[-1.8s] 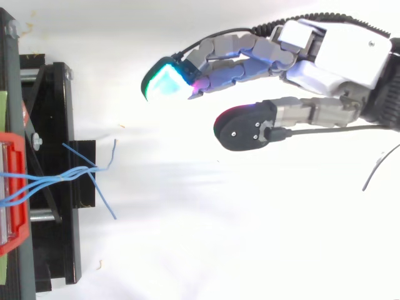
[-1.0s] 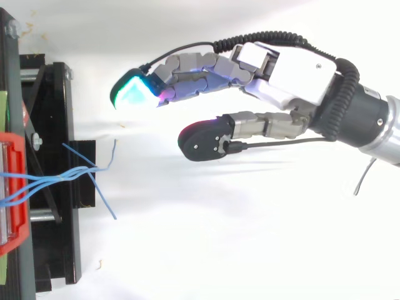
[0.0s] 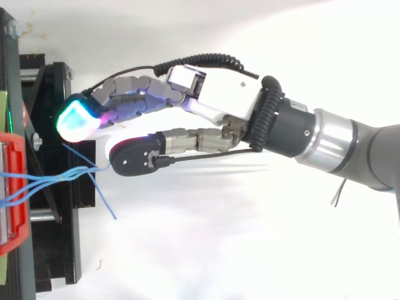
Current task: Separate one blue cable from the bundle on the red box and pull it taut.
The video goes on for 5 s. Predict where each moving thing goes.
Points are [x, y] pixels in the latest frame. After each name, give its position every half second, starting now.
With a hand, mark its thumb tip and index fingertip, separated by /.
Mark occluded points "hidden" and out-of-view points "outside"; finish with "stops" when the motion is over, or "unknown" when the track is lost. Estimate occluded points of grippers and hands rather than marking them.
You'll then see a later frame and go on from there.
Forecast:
blue cable: [65, 175] [65, 177] [65, 180] [68, 181] [70, 183] [72, 182] [74, 177] [79, 176] [74, 202] [69, 227] [67, 250]
blue cable: [65, 179] [64, 180] [64, 182] [65, 184] [66, 186] [67, 184] [68, 179] [69, 179] [62, 201] [56, 223] [53, 244]
blue cable: [64, 173] [64, 176] [64, 178] [66, 179] [68, 180] [69, 179] [71, 175] [73, 175] [67, 199] [62, 223] [59, 245]
robot hand: [107, 153]/[68, 138] [102, 184]/[64, 161] [97, 210]/[61, 181] [93, 216]/[60, 191] [89, 222]/[58, 201] [88, 220]/[64, 203] [90, 209]/[72, 196] [87, 198]/[67, 186] [84, 217]/[62, 209] [81, 236]/[56, 232] [79, 255]/[53, 253]

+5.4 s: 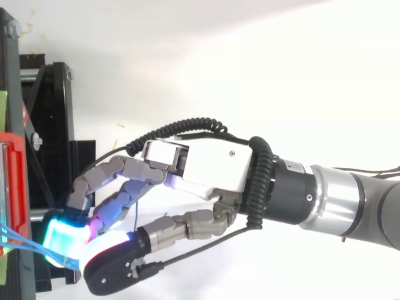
blue cable: [74, 259] [81, 265] [88, 271] [94, 273] [100, 273] [106, 273] [111, 270] [114, 266] [115, 260] [115, 255] [116, 250]
blue cable: [62, 257] [66, 261] [70, 265] [76, 264] [83, 262] [89, 264] [95, 263] [100, 261] [103, 256] [103, 249] [102, 242]
blue cable: [68, 257] [72, 257] [77, 257] [85, 258] [93, 260] [97, 260] [102, 258] [106, 254] [107, 247] [107, 238] [107, 230]
robot hand: [81, 271]/[59, 264] [85, 265]/[62, 264] [89, 259]/[66, 264] [88, 261]/[66, 269] [86, 270]/[64, 275] [88, 280]/[66, 279] [94, 278]/[69, 277] [99, 274]/[73, 274] [100, 266]/[78, 268] [107, 262]/[80, 259] [118, 259]/[86, 250]

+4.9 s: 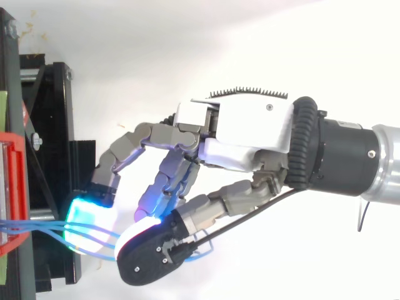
blue cable: [115, 251] [120, 245] [130, 242] [140, 241] [138, 240] [135, 228] [139, 229] [138, 234] [137, 240] [136, 245] [140, 249]
blue cable: [101, 242] [107, 239] [119, 238] [124, 237] [123, 235] [80, 223] [75, 211] stops
blue cable: [106, 231] [112, 227] [121, 227] [124, 227] [59, 208] [76, 211] [72, 209] [72, 206] [72, 203] [71, 200] [74, 211]
robot hand: [116, 261]/[82, 251] [124, 249]/[102, 246] [149, 259]/[118, 247] [167, 254]/[145, 241] [172, 255]/[149, 240] [165, 246]/[151, 240] [166, 251]/[152, 244] [161, 256]/[147, 251] [156, 260]/[143, 259] [151, 265]/[138, 266] [156, 278]/[141, 270]

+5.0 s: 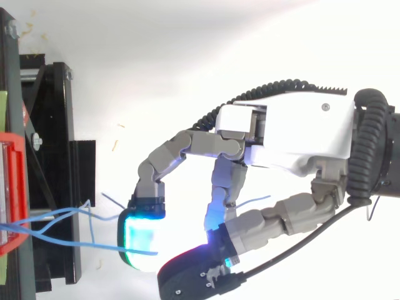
blue cable: [140, 249] [131, 261] [132, 255] [134, 230] [133, 201] [130, 196] [139, 202] [136, 205] stops
blue cable: [72, 212] [64, 226] [67, 219] [63, 222] [66, 213] stops
blue cable: [74, 211] [75, 204] [73, 215] [70, 215] [65, 206] [66, 211] [65, 204] [64, 205] stops
robot hand: [156, 278]/[141, 270] [155, 287]/[143, 286] [166, 280]/[157, 286] [187, 245]/[180, 255] [191, 207]/[182, 217] [182, 209]/[170, 217] [193, 206]/[180, 209] [190, 210]/[176, 212] [189, 211]/[173, 214] stops

